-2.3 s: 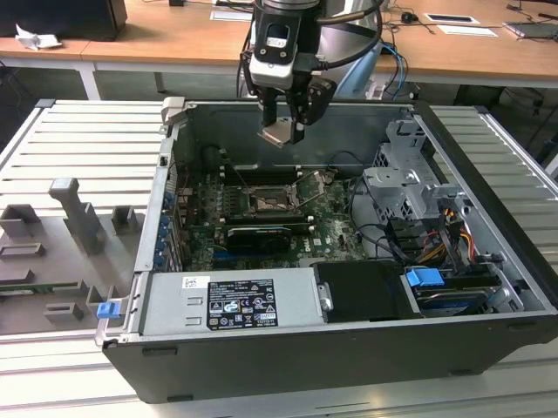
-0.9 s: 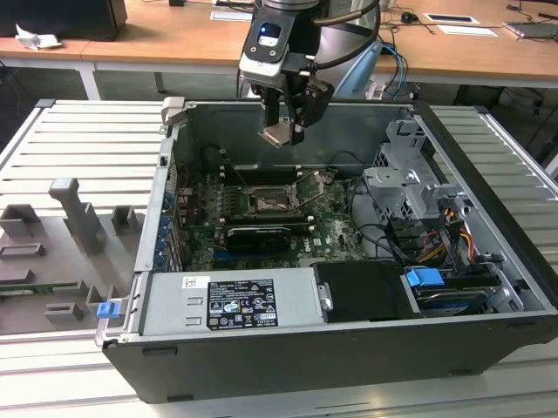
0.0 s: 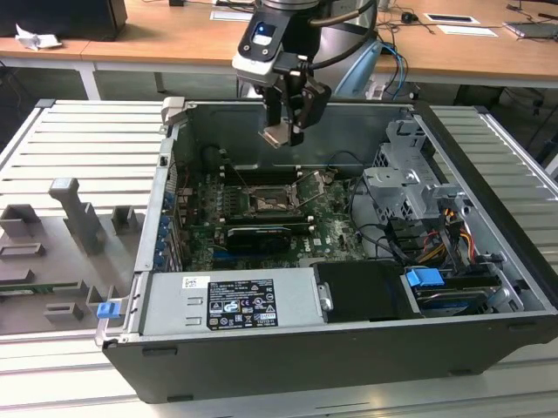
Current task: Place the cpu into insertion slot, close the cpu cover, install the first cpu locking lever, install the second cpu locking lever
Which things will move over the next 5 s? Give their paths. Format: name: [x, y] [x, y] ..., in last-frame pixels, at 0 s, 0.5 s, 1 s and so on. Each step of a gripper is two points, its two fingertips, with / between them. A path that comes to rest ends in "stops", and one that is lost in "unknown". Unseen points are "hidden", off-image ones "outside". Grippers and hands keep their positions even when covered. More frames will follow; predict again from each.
square silver CPU: [278, 135] [278, 136] [278, 136] [278, 137] [278, 137] [278, 139] [278, 142] [278, 146] [278, 150] stops
gripper: [294, 145]/[275, 130] [293, 146]/[276, 130] [293, 147]/[277, 131] [292, 148]/[278, 131] [291, 149]/[279, 132] [291, 151]/[279, 133] [291, 154]/[279, 136] [289, 159]/[280, 141] [288, 163]/[280, 145] stops

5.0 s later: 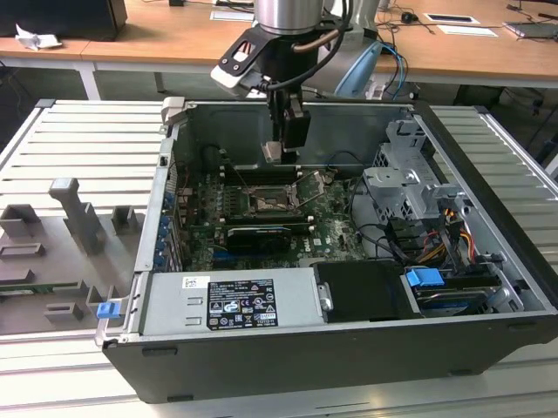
square silver CPU: [278, 152] [278, 152] [278, 153] [278, 153] [278, 154] [278, 155] [278, 158] [277, 161] [277, 164] [276, 168] [276, 169]
gripper: [288, 164]/[280, 146] [287, 164]/[281, 146] [287, 166]/[281, 147] [286, 167]/[281, 148] [286, 167]/[282, 149] [285, 168]/[282, 150] [285, 168]/[282, 150] [285, 172]/[281, 154] [285, 178]/[280, 159] stops

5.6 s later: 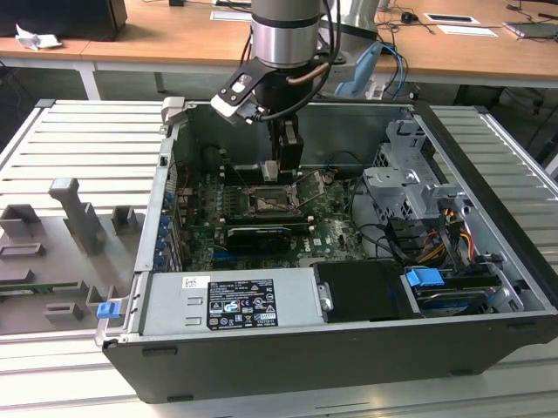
square silver CPU: [276, 171] [276, 177] [276, 181] [276, 181] [276, 182] [276, 184] [275, 186] [275, 187] [274, 189] stops
gripper: [284, 184]/[279, 165] [283, 190]/[278, 171] [282, 194]/[279, 176] [282, 195]/[279, 176] [281, 195]/[278, 177] [281, 196]/[278, 178] [280, 198]/[278, 180] [280, 201]/[277, 183] [279, 202]/[276, 184] stops

